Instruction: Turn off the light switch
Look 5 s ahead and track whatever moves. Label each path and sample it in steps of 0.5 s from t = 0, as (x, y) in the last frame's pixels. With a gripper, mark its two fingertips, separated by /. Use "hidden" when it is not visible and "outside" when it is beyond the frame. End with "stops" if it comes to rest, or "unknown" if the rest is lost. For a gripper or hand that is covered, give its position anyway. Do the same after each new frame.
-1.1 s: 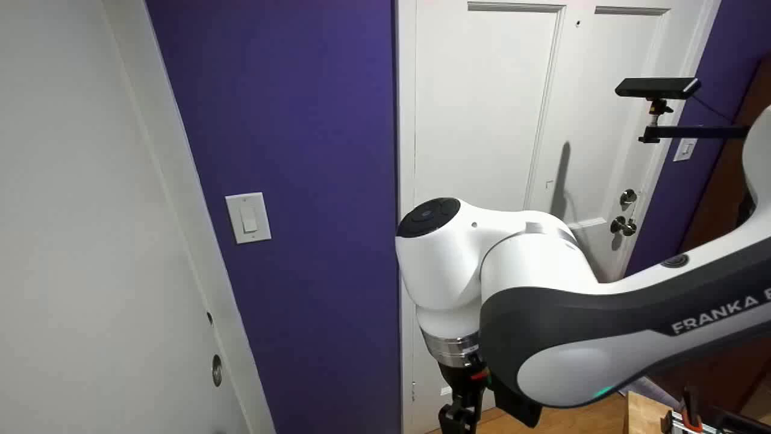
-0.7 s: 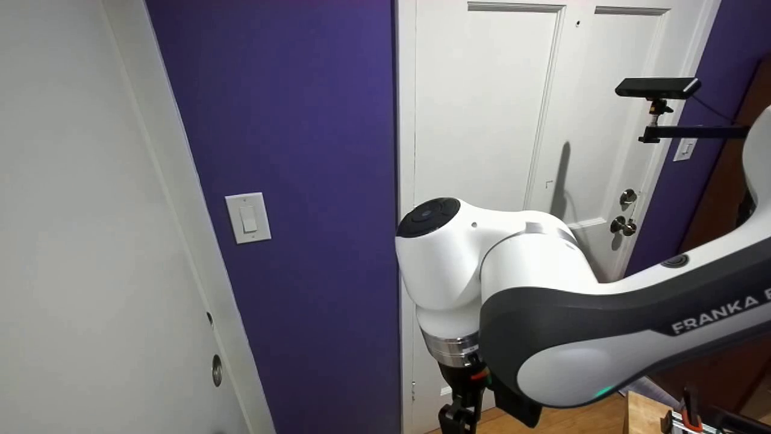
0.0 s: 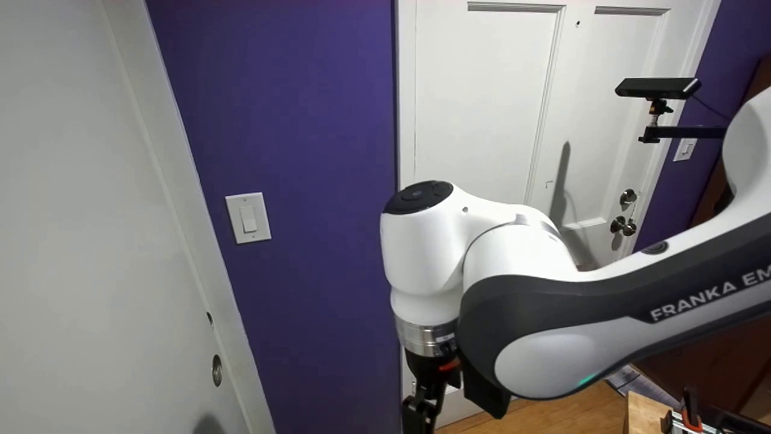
gripper: (452, 385)/outside (359, 341)/(321, 378) (314, 295)/(272, 313) (305, 282)/(262, 295) (297, 271)/(253, 281) (263, 253)/(236, 255) (249, 239)/(248, 239) (251, 234)/(250, 234) (252, 227)/(251, 227) stops

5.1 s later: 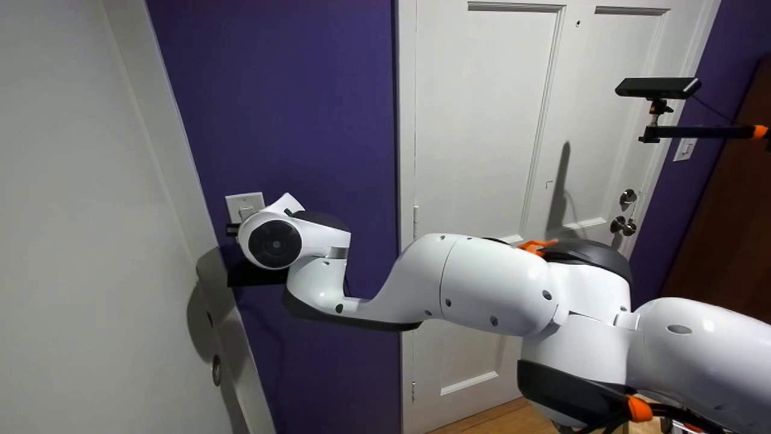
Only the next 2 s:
gripper: (255, 227)/(255, 227) (254, 238)/(254, 238) (272, 236)/(257, 241) (314, 221)/(286, 241) (334, 233)/(311, 260)

